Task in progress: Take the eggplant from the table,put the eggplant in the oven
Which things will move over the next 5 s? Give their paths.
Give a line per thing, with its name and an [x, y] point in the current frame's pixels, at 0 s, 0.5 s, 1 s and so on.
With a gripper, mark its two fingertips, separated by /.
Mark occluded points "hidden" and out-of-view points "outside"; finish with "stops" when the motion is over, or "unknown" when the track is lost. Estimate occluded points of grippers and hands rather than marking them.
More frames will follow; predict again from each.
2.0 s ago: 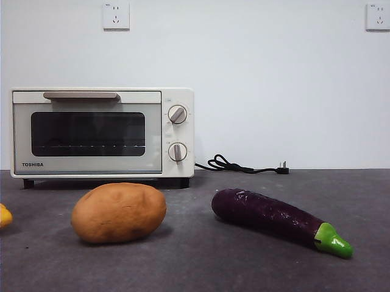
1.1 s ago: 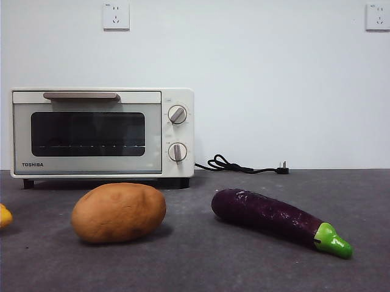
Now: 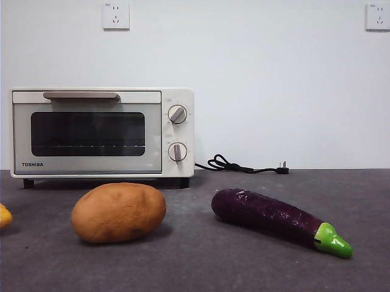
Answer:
left gripper: outside outside [54, 14]/[52, 15] [65, 53]/[63, 55] [68, 78]/[66, 79] [69, 89]/[67, 91] [70, 90]/[68, 91] [74, 91]/[72, 92] [84, 91]/[82, 93] [90, 92]/[88, 93] [89, 93]/[86, 94]

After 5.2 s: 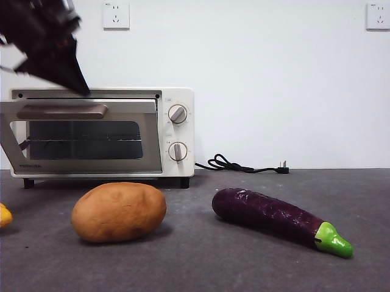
purple eggplant: [278, 220] [278, 220] [279, 219] [283, 218] [285, 217] [285, 217] [285, 217] [285, 217] [284, 217] [269, 182] [184, 43]
oven door with glass window: [80, 136] [77, 144] [69, 180] stops
left gripper: [89, 93]/[86, 95] [79, 28]/[76, 30] outside outside outside outside outside outside outside outside outside
right gripper: outside outside outside outside [343, 59]/[380, 80] [284, 110]/[341, 133] [276, 168]/[338, 179] [281, 216]/[340, 219] [313, 244]/[344, 236] [305, 212]/[328, 203] [209, 64]/[231, 69]

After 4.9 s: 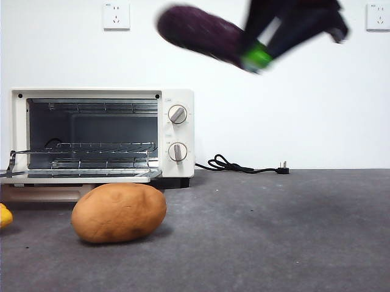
purple eggplant: [211, 38] [77, 66] [60, 93] [118, 109] [132, 118] [139, 128] [122, 139] [119, 141] stops
right gripper: [243, 61]/[265, 61] [80, 78]/[98, 99] [36, 92]/[48, 112] [87, 113]/[96, 126] [105, 120]/[115, 133] [108, 113]/[123, 130] [98, 107]/[115, 130] [87, 99]/[106, 124] [82, 36]/[110, 59] outside outside

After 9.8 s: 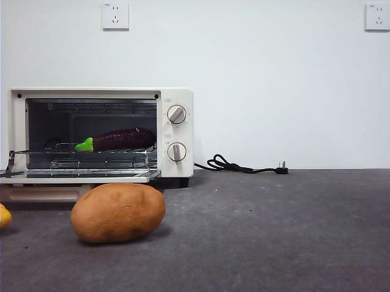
purple eggplant: [119, 141] [119, 141] [119, 140] [122, 132] [125, 133] [127, 136] stops
oven door with glass window: [69, 180] [69, 180] [69, 179] [76, 150] [84, 132] [86, 132] stops
left gripper: outside outside outside outside [33, 102]/[33, 105] [31, 51]/[30, 54] [29, 23]/[28, 26] outside outside outside outside

